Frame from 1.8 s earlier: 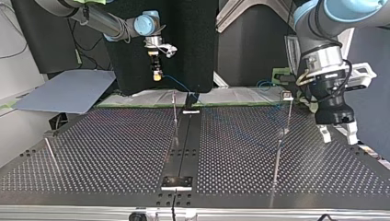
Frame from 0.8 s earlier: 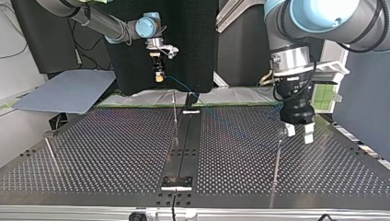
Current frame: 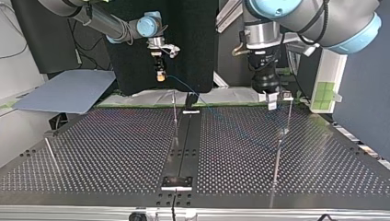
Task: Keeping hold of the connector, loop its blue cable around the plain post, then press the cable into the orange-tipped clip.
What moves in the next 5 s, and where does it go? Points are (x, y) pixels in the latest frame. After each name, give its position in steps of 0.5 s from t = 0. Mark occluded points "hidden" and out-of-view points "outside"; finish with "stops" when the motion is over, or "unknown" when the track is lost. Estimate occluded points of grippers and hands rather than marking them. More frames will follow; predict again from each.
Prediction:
blue cable with connector: (249, 136) (249, 136) (249, 136) (249, 136) (249, 136) (249, 136) (249, 136) (255, 141) (262, 146) (268, 150) (256, 155)
robot's left gripper: (267, 103) (264, 104) (279, 106) (277, 118) (284, 132) (283, 135) (275, 136) (288, 139) (311, 150) (332, 169) (307, 179)

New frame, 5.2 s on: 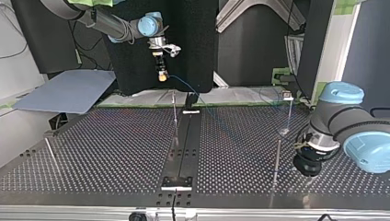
robot's left gripper: (304, 177) (305, 168) (294, 160) (290, 157) (280, 149) (280, 143) (286, 135) (296, 127) (311, 136) (298, 141) (278, 122)

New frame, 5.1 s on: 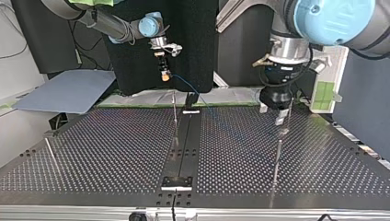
robot's left gripper: (272, 117) (289, 117) (295, 130) (295, 129) (287, 129) (256, 131) (230, 125) (239, 133) (246, 143) (249, 147) (260, 152)

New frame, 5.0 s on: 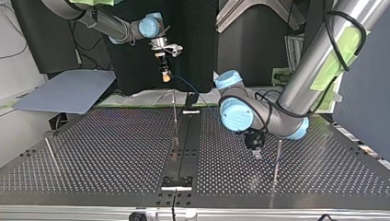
blue cable with connector: (249, 149) (249, 149) (249, 149) (249, 149) (249, 149) (249, 149) (249, 149) (249, 148) (249, 144) (250, 137) (250, 134)
robot's left gripper: (260, 152) (260, 154) (261, 157) (258, 153) (245, 143) (236, 130) (229, 126) (223, 119) (212, 111) (207, 97) (203, 94)

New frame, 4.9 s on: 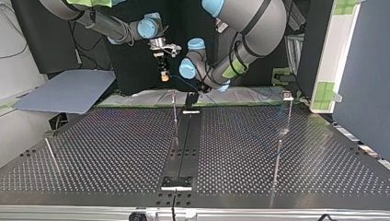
robot's left gripper: (204, 94) (199, 95) (196, 96) (198, 96) (198, 99) (196, 99) (190, 99) (189, 97) (190, 91) (192, 97) (190, 100)
robot's right gripper: (167, 78) (167, 78) (165, 78) (164, 79) (164, 78) (164, 78) (164, 78) (164, 78) (161, 79) (156, 82) (154, 85)

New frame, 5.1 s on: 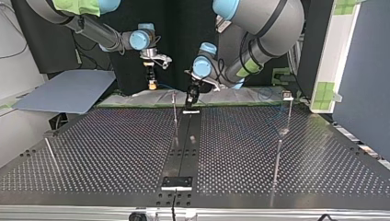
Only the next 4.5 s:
blue cable with connector: (247, 131) (246, 128) (245, 126) (243, 123) (238, 116) (234, 109) (230, 103) (229, 102) (227, 94) (225, 88)
robot's left gripper: (190, 101) (188, 103) (190, 103) (191, 103) (192, 105) (193, 105) (196, 105) (196, 103) (197, 98) (194, 87)
robot's right gripper: (154, 86) (152, 88) (150, 89) (147, 90) stops

